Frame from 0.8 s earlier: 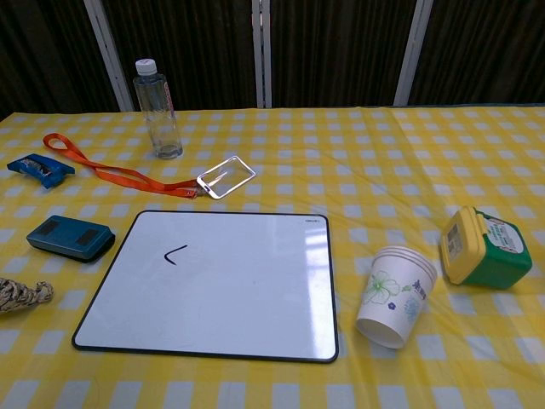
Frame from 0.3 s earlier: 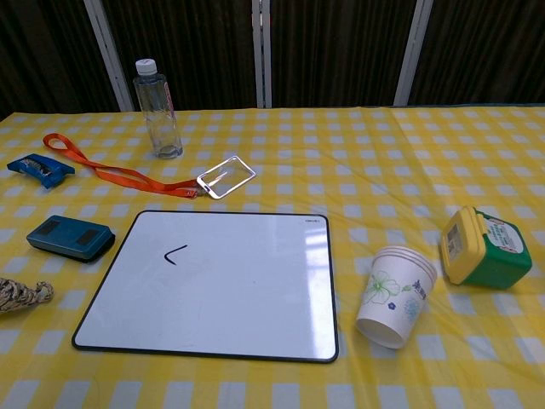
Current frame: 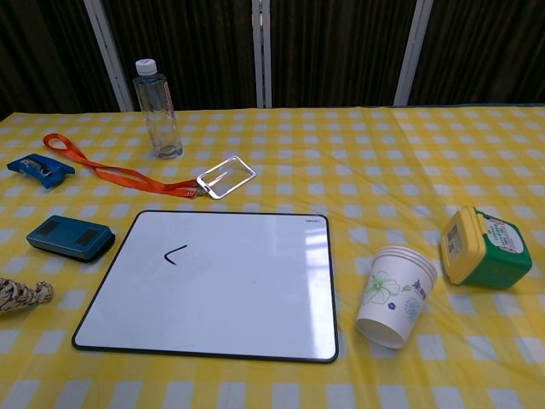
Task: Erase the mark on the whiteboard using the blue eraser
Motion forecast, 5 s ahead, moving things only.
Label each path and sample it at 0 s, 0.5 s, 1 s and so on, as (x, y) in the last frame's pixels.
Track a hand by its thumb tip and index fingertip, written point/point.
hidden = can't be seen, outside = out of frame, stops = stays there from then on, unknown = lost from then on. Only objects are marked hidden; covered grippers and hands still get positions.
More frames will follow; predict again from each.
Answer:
blue whiteboard eraser: (72, 238) (72, 238) (72, 238) (72, 238) (75, 229) (100, 201) (171, 215) (211, 246) (190, 245) (187, 250) (212, 263)
left robot hand: outside outside (24, 237)/(72, 184) (51, 252)/(93, 212) (69, 248)/(102, 212) (103, 218)/(122, 182) (175, 234)/(192, 195) (216, 266)/(234, 227) (196, 265)/(214, 228) (193, 269)/(211, 232) (219, 284)/(237, 246)

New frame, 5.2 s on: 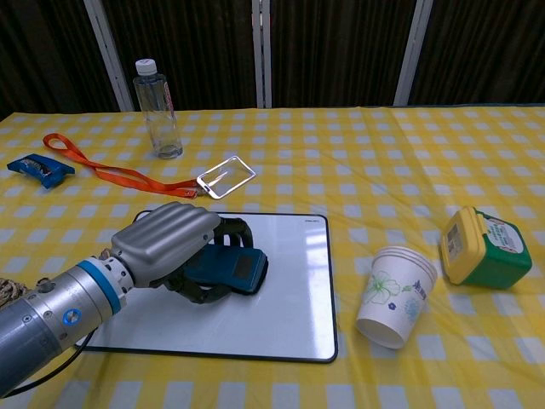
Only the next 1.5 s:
blue whiteboard eraser: (223, 268) (155, 206) (72, 195) (43, 211)
left robot hand: (229, 289)/(249, 251) (161, 227)/(177, 188) (77, 216)/(96, 177) (48, 232)/(67, 193)

